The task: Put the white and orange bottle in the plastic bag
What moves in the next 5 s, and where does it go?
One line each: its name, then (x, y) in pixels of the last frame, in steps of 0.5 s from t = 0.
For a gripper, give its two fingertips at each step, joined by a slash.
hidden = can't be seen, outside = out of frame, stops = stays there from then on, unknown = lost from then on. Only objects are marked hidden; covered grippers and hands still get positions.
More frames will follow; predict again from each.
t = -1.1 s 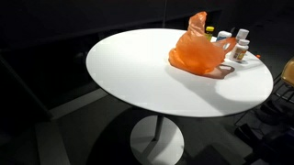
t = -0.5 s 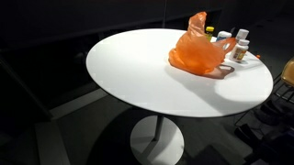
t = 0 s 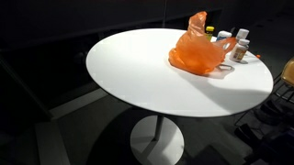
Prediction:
white and orange bottle: (239, 51) (239, 51) (239, 51) (239, 51) (239, 51) (239, 50) (239, 44) (238, 38) (236, 30) (231, 21) (227, 19)
black robot gripper: outside outside outside (259, 17)/(271, 19) (241, 29)/(254, 32) (233, 40)/(247, 44) (234, 34)/(247, 37) (236, 28)/(247, 31) (237, 20)/(246, 23) (233, 11)/(242, 14) (228, 10)/(238, 13)

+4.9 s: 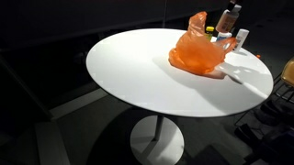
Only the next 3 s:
white and orange bottle: (228, 19) (219, 23) (208, 34) (202, 46) (200, 54) (201, 55) (201, 57)
black robot gripper: (229, 10)/(239, 12) (219, 14)/(228, 16) (207, 24)/(216, 27) (202, 36)/(211, 38) (200, 43)/(210, 46) (202, 34)/(212, 37) (203, 25)/(214, 27)

